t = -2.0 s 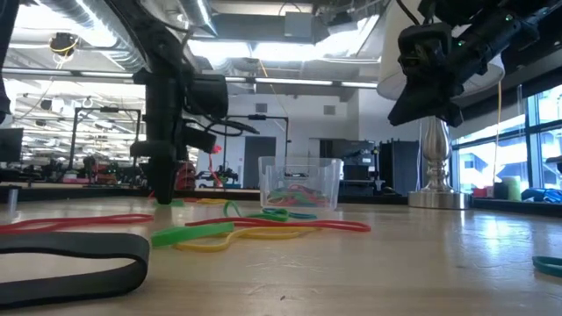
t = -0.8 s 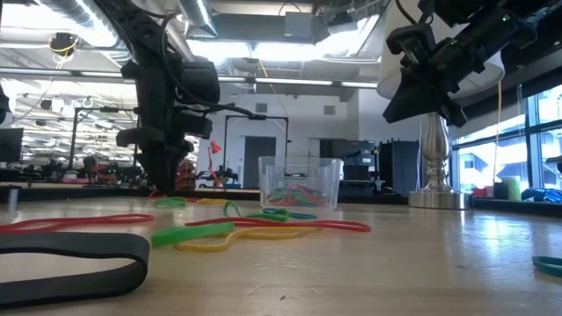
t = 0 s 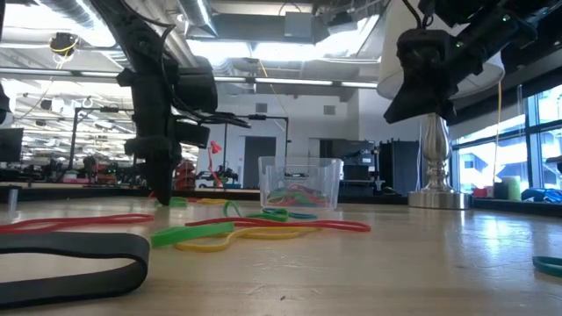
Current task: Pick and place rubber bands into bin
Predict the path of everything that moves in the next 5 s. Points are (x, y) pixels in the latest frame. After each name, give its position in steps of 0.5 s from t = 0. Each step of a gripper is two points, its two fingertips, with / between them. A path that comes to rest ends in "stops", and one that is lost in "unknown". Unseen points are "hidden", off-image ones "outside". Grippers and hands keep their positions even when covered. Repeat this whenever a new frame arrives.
small green rubber band: (170, 203) (191, 177) (271, 145) (302, 161) (298, 185) (293, 190) stops
robot's left gripper: (165, 206)/(165, 206) (206, 172)/(206, 172) (296, 102)/(296, 102) (315, 163)/(315, 163) (317, 177)/(322, 176) (297, 144)/(300, 143) (255, 113)/(255, 112) (179, 105)/(179, 105) (132, 110)/(132, 110) (127, 105)/(127, 105) (129, 103)/(129, 102)
robot's right gripper: (384, 118)/(386, 121) (387, 118)/(388, 121) (387, 118)/(387, 121) (389, 121)/(390, 123) (397, 128)/(397, 130) (391, 122)/(392, 125) (378, 118)/(378, 118) (324, 141)/(325, 142) (347, 203)/(345, 203) (354, 219)/(353, 218) (350, 238)/(349, 236)

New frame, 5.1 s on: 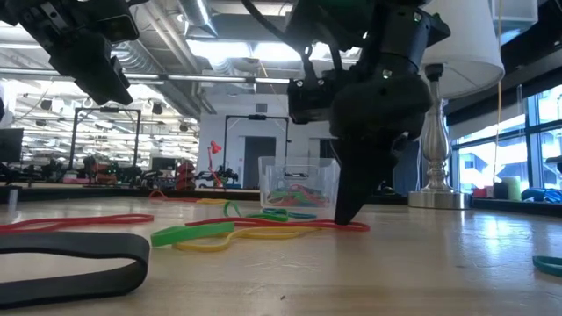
long red rubber band: (278, 225) (292, 154) (259, 97) (298, 161) (297, 185) (297, 193) stops
robot's left gripper: (129, 103)/(129, 103) (141, 96)/(141, 96) (155, 93)/(155, 93) (160, 90)/(160, 89) (162, 89)/(162, 89) (158, 88)/(158, 88) (127, 107)/(127, 107) (108, 98)/(107, 98) outside outside outside
robot's right gripper: (349, 233)/(349, 233) (302, 104)/(302, 105) (288, 62)/(288, 62) (296, 126)/(296, 126) (294, 162)/(297, 163) (300, 132)/(308, 137) (332, 105)/(337, 112) (394, 122)/(394, 129) (429, 118)/(426, 125) (426, 109)/(421, 117) (422, 105)/(417, 113)

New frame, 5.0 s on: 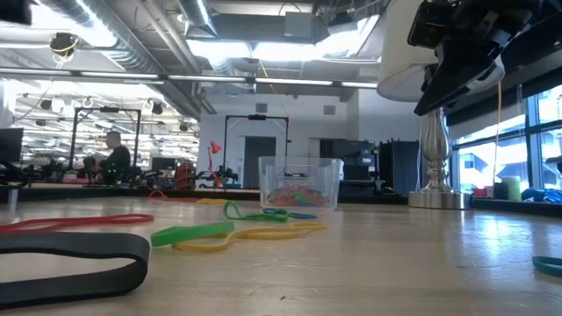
small yellow rubber band: hidden hidden hidden hidden (85, 89) (261, 111) (286, 155) (297, 178) (297, 186) (297, 190) (297, 190)
robot's left gripper: outside outside outside outside (111, 62)/(110, 62) (271, 90)/(271, 90) (302, 158)/(302, 158) (301, 151)/(300, 154) (252, 125)/(255, 124) (164, 103)/(165, 102) (105, 109)/(104, 109)
robot's right gripper: (422, 105)/(417, 113) (406, 96)/(402, 104) (394, 95)/(393, 102) (391, 94)/(390, 101) (389, 92)/(388, 99) (389, 92)/(389, 99) (387, 91)/(389, 100) (388, 96)/(391, 105) (403, 105)/(401, 111) (397, 140)/(393, 143) (421, 172)/(403, 175)

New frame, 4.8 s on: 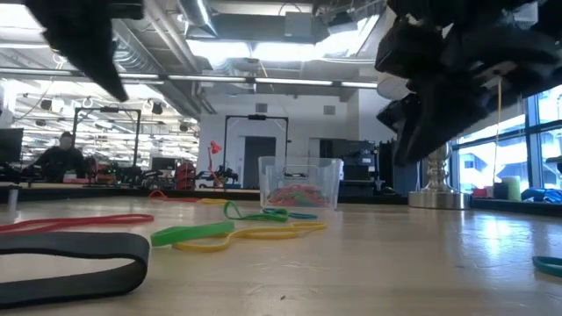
teal rubber band: (551, 266) (551, 266) (551, 266) (551, 266) (542, 265) (469, 216) (380, 156) (292, 95) (285, 159) (290, 183) (290, 189)
robot's left gripper: (127, 102)/(126, 101) (75, 115)/(73, 114) (81, 108)/(80, 108) (83, 108)/(82, 107) (83, 108)/(82, 107) (84, 107)/(82, 107) (90, 107)/(89, 107) (112, 107)/(111, 107) (129, 116)/(129, 116) (180, 107)/(181, 107) (190, 130)/(190, 131)
robot's right gripper: (410, 161)/(398, 165) (506, 176)/(468, 183) outside/(557, 260) outside/(557, 302) (539, 306)/(535, 305) (302, 142)/(302, 142) (270, 38)/(270, 38) (289, 79)/(289, 79) (289, 142)/(289, 142) (290, 151)/(297, 154) (303, 113)/(311, 120)

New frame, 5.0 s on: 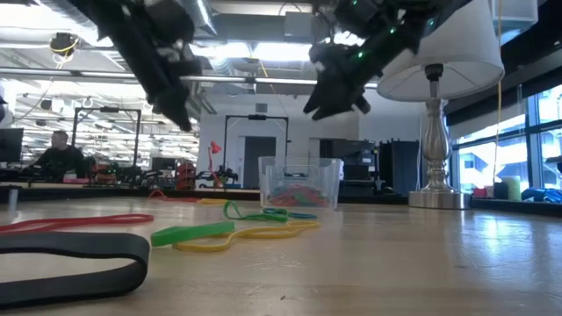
thin red rubber band: (174, 197) (174, 197) (174, 198) (182, 193) (216, 165) (250, 137) (286, 125) (299, 165) (297, 186) (298, 191) (298, 191)
robot's left gripper: (190, 130)/(190, 131) (168, 176)/(172, 179) (155, 192)/(163, 195) (155, 201)/(157, 202) (159, 177)/(159, 177) (206, 124)/(206, 124) (279, 101)/(279, 101) (295, 152)/(296, 152) (285, 125)/(290, 123) (238, 99)/(240, 97) (165, 87)/(165, 87)
robot's right gripper: (303, 113)/(311, 120) (305, 106)/(313, 114) (305, 106)/(313, 114) (306, 107)/(315, 115) (323, 124)/(331, 131) (359, 132)/(359, 132) (403, 122)/(403, 123) (437, 136)/(437, 137) (424, 125)/(424, 126) (383, 117)/(383, 118) (331, 109)/(330, 110)

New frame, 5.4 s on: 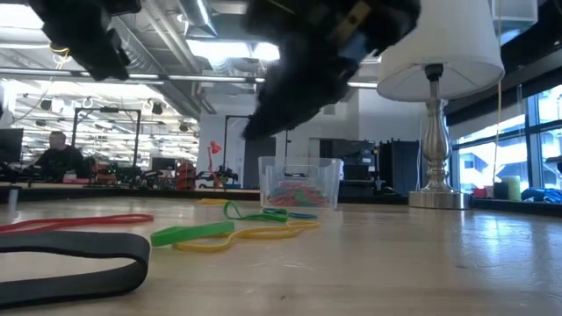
wide green rubber band: (192, 233) (192, 232) (190, 229) (191, 230) (191, 230) (191, 230) (184, 230) (188, 175) (231, 116) (293, 164) (294, 184)
robot's left gripper: (127, 78)/(127, 78) (97, 64)/(97, 64) (112, 67)/(112, 67) (130, 69)/(130, 69) (138, 69)/(138, 69) (139, 69)/(139, 69) (131, 71)/(131, 70) (133, 71)/(133, 71) (145, 71)/(145, 71) (163, 81)/(163, 81) (187, 102)/(187, 102)
robot's right gripper: (252, 133)/(251, 134) (206, 206)/(206, 210) (225, 235)/(225, 234) (220, 132)/(220, 132) (253, 172)/(252, 174) (220, 169)/(216, 171) (223, 250)/(223, 248) (195, 130)/(195, 130) (254, 83)/(254, 83) (297, 149)/(298, 149) (299, 150)/(304, 153)

